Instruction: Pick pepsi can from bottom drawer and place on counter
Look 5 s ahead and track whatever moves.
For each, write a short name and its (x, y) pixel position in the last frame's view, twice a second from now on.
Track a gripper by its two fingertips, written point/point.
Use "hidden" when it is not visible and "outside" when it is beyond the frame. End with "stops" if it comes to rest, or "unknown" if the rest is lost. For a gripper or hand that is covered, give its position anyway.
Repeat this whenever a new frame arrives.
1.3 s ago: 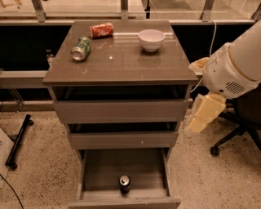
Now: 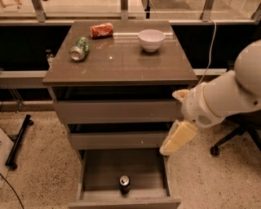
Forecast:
robot gripper with yellow fingers: (162, 153)/(173, 94) (153, 163)/(165, 109) (148, 170)/(159, 121) (145, 169)/(156, 123) (141, 169)/(153, 125) (139, 170)/(152, 128) (140, 172)/(153, 133) (138, 173)/(151, 135) (133, 173)/(148, 138) (131, 177)/(147, 144) (130, 180)/(145, 148)

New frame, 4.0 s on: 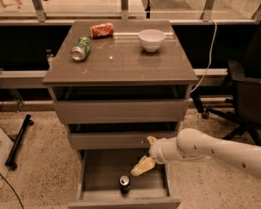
robot gripper with yellow fingers: (133, 173)/(148, 138) (131, 177)/(147, 144) (130, 180)/(145, 148) (128, 182)/(144, 152) (127, 183)/(143, 155) (126, 184)/(141, 157) (126, 185)/(140, 160) (124, 186)/(139, 162) (120, 188)/(136, 165) (118, 191)/(134, 168) (117, 189)/(130, 172)

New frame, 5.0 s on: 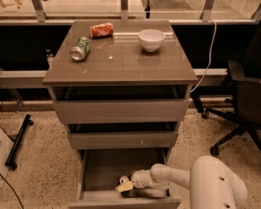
robot gripper with yellow fingers: (117, 189)/(130, 172) (117, 186)/(124, 174) (117, 184)/(122, 175) (118, 183)/(121, 175) (118, 183)/(121, 175) (118, 183)/(121, 175) (118, 183)/(121, 175) (118, 183)/(121, 175) (117, 186)/(125, 173) (116, 190)/(131, 171) (115, 191)/(133, 170)

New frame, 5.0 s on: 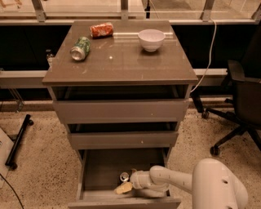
dark blue pepsi can: (125, 181) (125, 181) (124, 182) (124, 182) (126, 182) (130, 181) (123, 180) (109, 182) (104, 181) (105, 174) (108, 159)
robot gripper with yellow fingers: (115, 191)/(133, 170) (114, 191)/(129, 170) (115, 187)/(124, 173) (116, 185)/(122, 174) (119, 185)/(124, 173) (123, 186)/(126, 172) (114, 186)/(119, 169) (98, 189)/(106, 169) (93, 189)/(102, 168) (94, 182)/(103, 161) (97, 166)/(105, 145)

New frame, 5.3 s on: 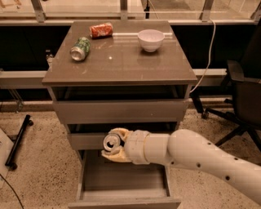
dark blue pepsi can: (113, 146) (121, 116) (124, 79) (124, 80) (124, 71) (121, 50) (119, 38) (120, 40) (120, 43) (121, 47) (122, 51)
robot gripper with yellow fingers: (102, 153)/(109, 132) (108, 124)/(117, 101) (109, 90)/(120, 62) (110, 89)/(121, 62) (109, 80)/(119, 55) (108, 59)/(119, 35) (107, 45)/(116, 24) (108, 47)/(118, 27) (109, 50)/(119, 30) (109, 55)/(120, 33) (110, 59)/(121, 37)

